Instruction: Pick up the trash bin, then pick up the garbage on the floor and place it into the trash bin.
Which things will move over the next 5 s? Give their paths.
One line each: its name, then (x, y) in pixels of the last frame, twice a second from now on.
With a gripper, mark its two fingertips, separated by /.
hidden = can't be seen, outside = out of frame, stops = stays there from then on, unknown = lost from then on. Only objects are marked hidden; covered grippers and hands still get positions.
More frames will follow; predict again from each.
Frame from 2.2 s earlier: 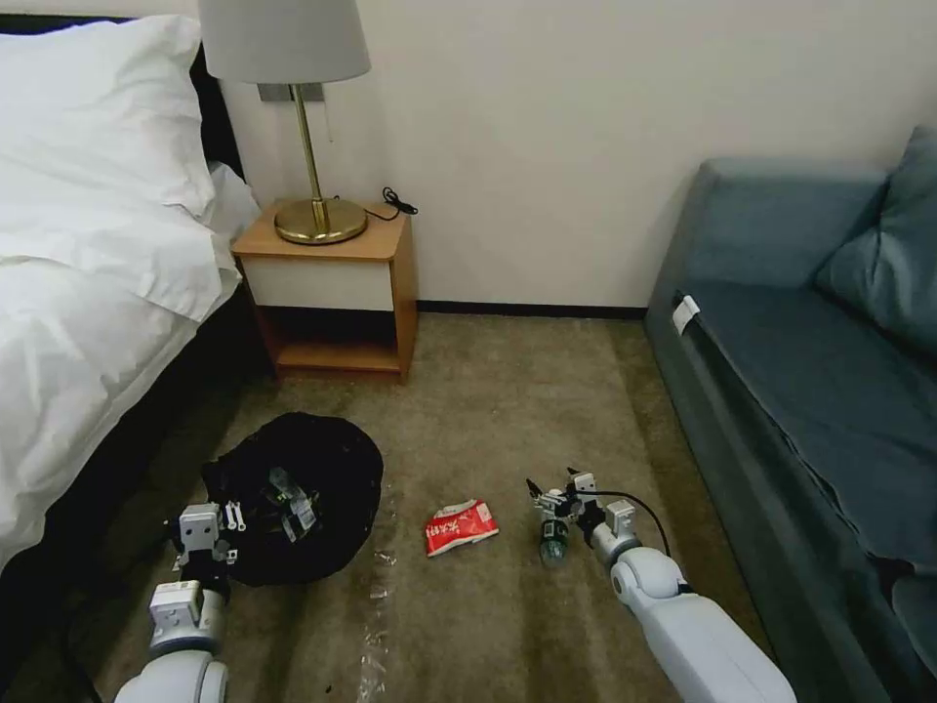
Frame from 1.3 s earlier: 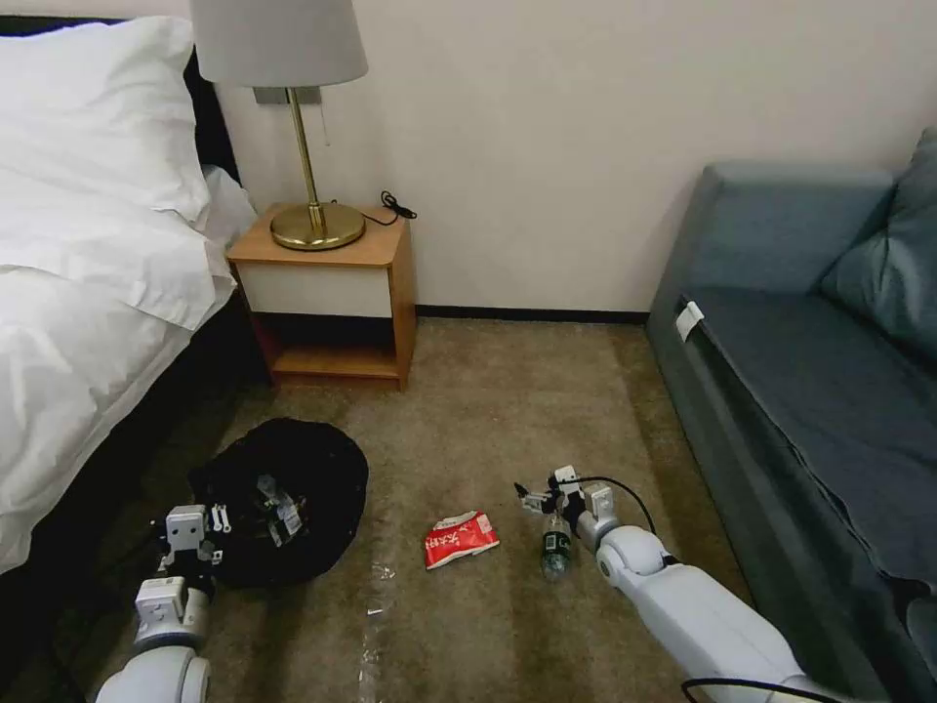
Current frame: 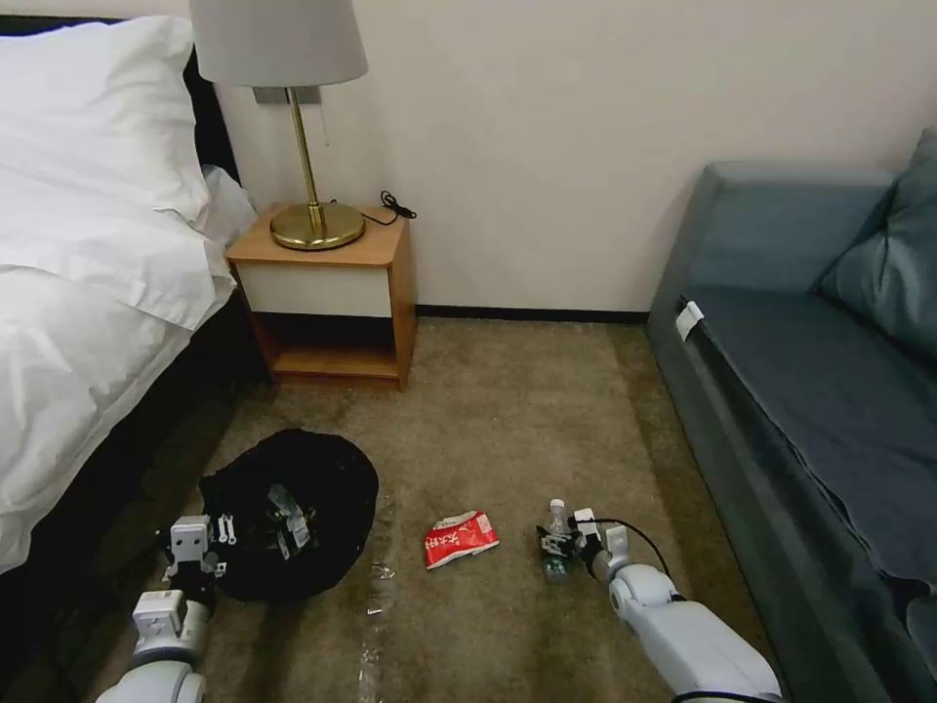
trash bin with black liner: (293, 514) (302, 520) (312, 518) (313, 524) (313, 529) (316, 529) (330, 519) (357, 503) (364, 495) (359, 493) (356, 493)
clear plastic bottle with green label: (556, 542) (562, 543) (570, 549) (570, 551) (569, 551) (568, 535) (550, 488) (499, 417) (452, 406) (408, 437) (373, 474)
robot's left gripper: (222, 493)/(225, 493) (230, 497)/(233, 497) (243, 496)/(246, 496) (245, 502)/(248, 502) (246, 507)/(249, 507) (245, 506)/(249, 506) (259, 496)/(262, 496) (301, 479)/(304, 479) (289, 466)/(292, 466) stops
robot's right gripper: (579, 521)/(539, 529) (583, 526)/(543, 532) (581, 534)/(548, 538) (573, 539)/(557, 541) (571, 541)/(558, 543) (567, 519)/(557, 521) (559, 480)/(549, 483) (501, 399)/(491, 403) (445, 369)/(435, 373) (371, 405)/(361, 411) (379, 441)/(361, 451)

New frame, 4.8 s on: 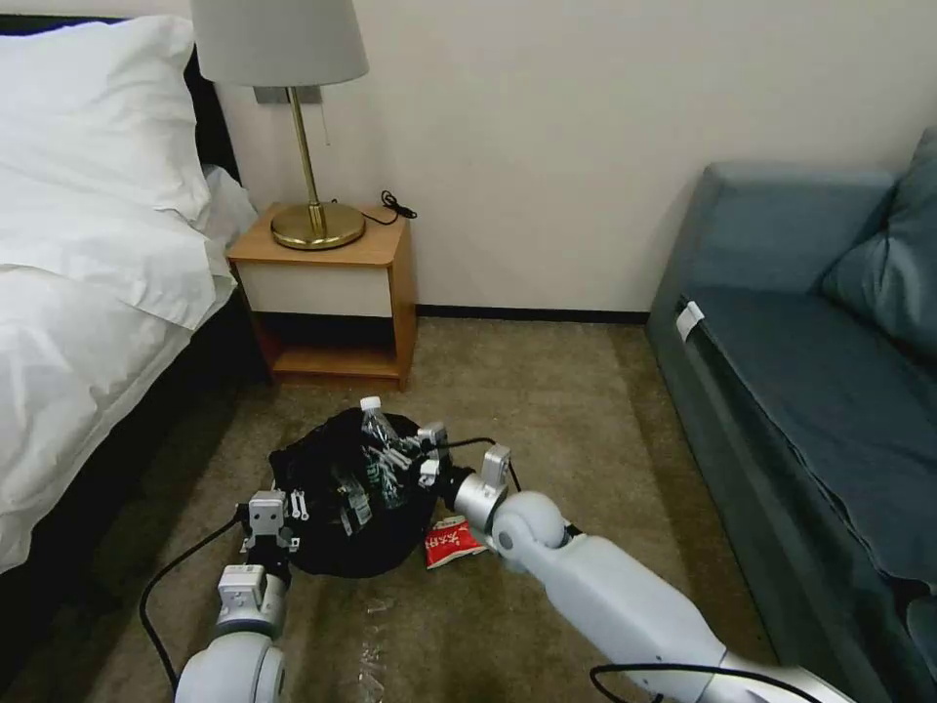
trash bin with black liner: (356, 492) (356, 494) (346, 494) (316, 491) (316, 496) (316, 501) (315, 500) (309, 499) (302, 497) stops
clear plastic bottle with green label: (382, 455) (360, 502) (322, 498) (297, 495) (299, 500) (300, 504) (300, 502) (297, 500) (291, 497) stops
robot's left gripper: (292, 468)/(295, 468) (292, 470)/(295, 470) (279, 472)/(282, 472) (248, 469)/(251, 469) (243, 472)/(246, 472) (248, 481)/(251, 481) (246, 479)/(249, 479) (237, 479)/(240, 478) (227, 480)/(231, 480) stops
robot's right gripper: (370, 430)/(360, 436) (388, 441)/(357, 459) (438, 393)/(398, 408) (492, 430)/(455, 439) (485, 518)/(448, 532) (476, 545)/(439, 562) (463, 542)/(426, 560) (457, 544)/(421, 565) (460, 537)/(423, 559) (458, 546)/(430, 563) (449, 557)/(442, 561)

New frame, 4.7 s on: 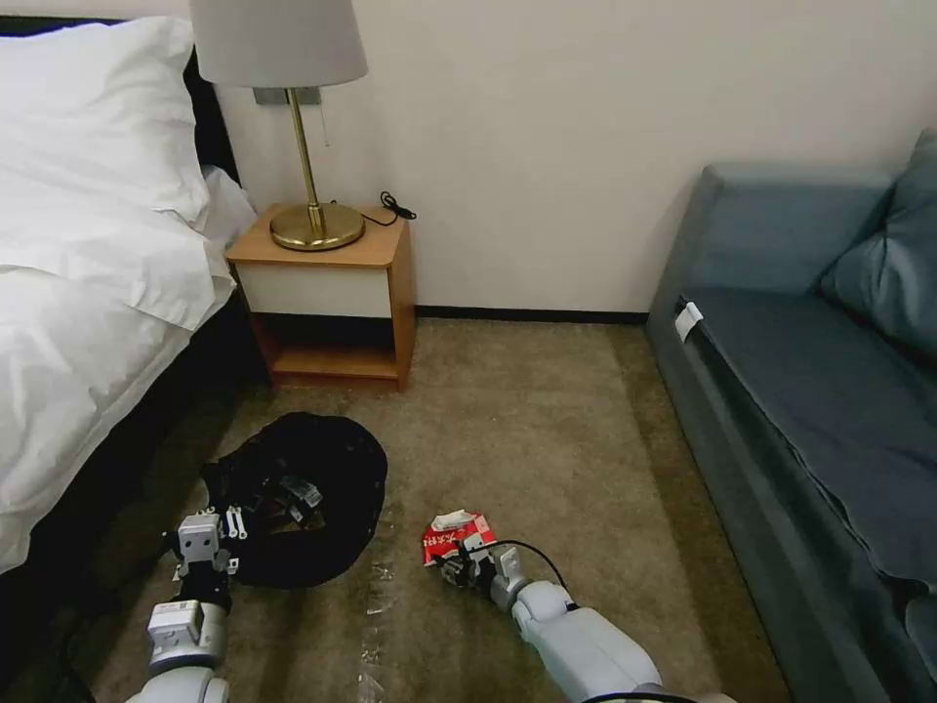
trash bin with black liner: (299, 499) (298, 499) (294, 499) (284, 499) (275, 498) (276, 513) stops
clear plastic bottle with green label: (290, 499) (288, 499) (285, 499) (278, 499) (272, 498) (276, 511) stops
robot's left gripper: (226, 481)/(229, 481) (225, 484)/(228, 483) (218, 478)/(221, 478) (201, 479)/(204, 479) (200, 481)/(203, 481) (206, 503)/(209, 502) (205, 502)/(209, 501) (217, 495)/(220, 495) (212, 494)/(215, 493) (200, 496)/(203, 495) (200, 498)/(204, 497)
robot's right gripper: (456, 549)/(435, 562) (446, 562)/(446, 562) (447, 564)/(447, 564) (451, 565)/(451, 566) (465, 552)/(465, 552) (473, 515)/(469, 520) (484, 507)/(469, 539) (478, 498)/(462, 541) (462, 505)/(445, 548) (450, 523)/(436, 556) (447, 538)/(443, 548)

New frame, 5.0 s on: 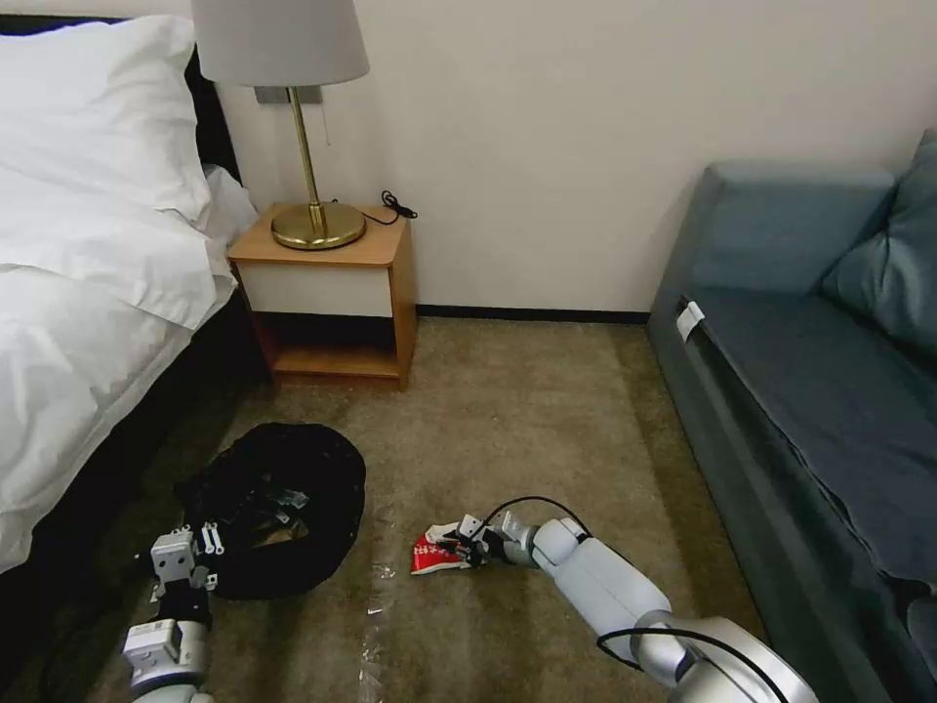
trash bin with black liner: (275, 511) (270, 512) (281, 507) (302, 501) (322, 497) (339, 496) (359, 491) (357, 487) (348, 486) (351, 488) (337, 486)
clear plastic bottle with green label: (277, 508) (272, 509) (281, 504) (300, 498) (319, 494) (336, 493) (353, 488) (353, 483) (344, 483) (354, 488) (338, 488)
red and white paper bag: (447, 548) (442, 549) (445, 509) (463, 457) (474, 420) (437, 445) (366, 455) (380, 456) (382, 457) (395, 498) (365, 504)
robot's left gripper: (200, 498)/(204, 497) (192, 500)/(196, 499) (206, 494)/(209, 493) (233, 480)/(236, 480) (253, 479)/(257, 479) (279, 481)/(282, 480) (298, 474)/(301, 474) (299, 470)/(302, 470) (288, 471)/(291, 471) (288, 474)/(291, 473) (284, 477)/(287, 477)
robot's right gripper: (447, 538)/(443, 548) (439, 542)/(439, 543) (441, 503)/(441, 503) (466, 453)/(466, 454) (487, 411)/(487, 411) (438, 434)/(438, 434) (376, 448)/(376, 448) (386, 437)/(375, 457) (390, 446)/(363, 499) (405, 456)/(386, 517) (453, 387)/(418, 433)

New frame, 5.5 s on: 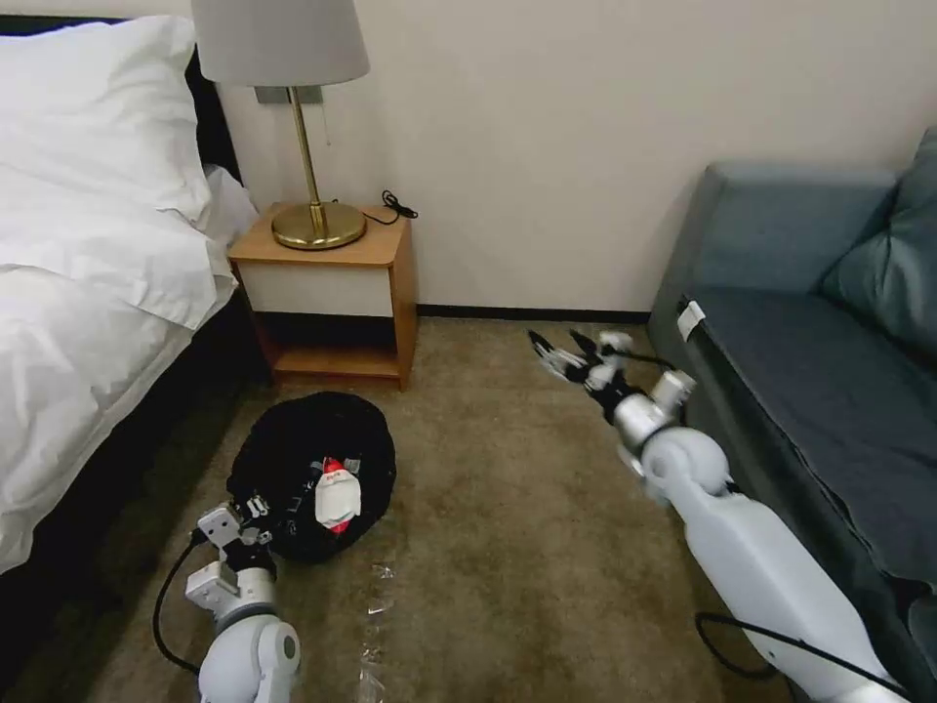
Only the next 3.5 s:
red and white paper bag: (337, 497) (332, 491) (322, 507) (312, 510) stops
robot's left gripper: (249, 483)/(251, 481) (266, 483)/(268, 481) (260, 500)/(262, 499) (251, 513)/(270, 495) (219, 527)/(264, 489) (190, 517)/(259, 488) (162, 496)/(248, 484) (173, 517)/(259, 510)
robot's right gripper: (561, 325)/(520, 325) (609, 377)/(567, 381) (607, 398)/(565, 405) (602, 407)/(561, 415) (593, 402)/(550, 411) (622, 404)/(576, 411) (675, 410)/(623, 415) (673, 421)/(622, 426)

